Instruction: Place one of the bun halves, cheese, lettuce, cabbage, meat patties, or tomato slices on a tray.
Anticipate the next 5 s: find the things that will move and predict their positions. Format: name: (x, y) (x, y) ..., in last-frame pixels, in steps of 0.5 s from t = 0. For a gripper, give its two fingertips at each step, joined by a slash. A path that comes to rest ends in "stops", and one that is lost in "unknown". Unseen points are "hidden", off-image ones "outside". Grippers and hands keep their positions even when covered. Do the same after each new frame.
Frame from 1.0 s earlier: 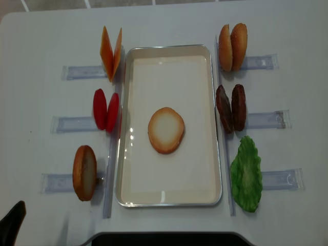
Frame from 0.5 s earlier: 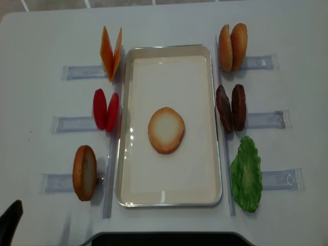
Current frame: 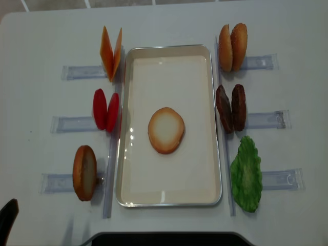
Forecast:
green lettuce leaf: (249, 173) (249, 173) (249, 173) (249, 173) (249, 173) (249, 173) (247, 172) (238, 158) (213, 126) (177, 117) (154, 119)
left gripper: (15, 199)/(0, 195) (10, 198)/(0, 195) (8, 197)/(0, 195) stops
right gripper: outside outside outside (287, 143)/(321, 147) (232, 152)/(268, 153) (234, 162)/(269, 162) (240, 173)/(264, 174) (238, 153)/(243, 155) (214, 117)/(220, 118) (176, 107)/(181, 108) (151, 110)/(156, 111)

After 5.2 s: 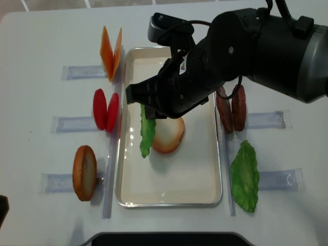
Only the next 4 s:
green lettuce leaf: (148, 125) (151, 116) (152, 120) (154, 123) (156, 130) (157, 133) stops
right gripper: (144, 116)/(149, 118) (148, 107)/(153, 108) (150, 110)/(155, 111) (152, 112)/(157, 114) (163, 108)/(181, 106) (186, 86)/(215, 80) (267, 55)/(299, 54) outside outside

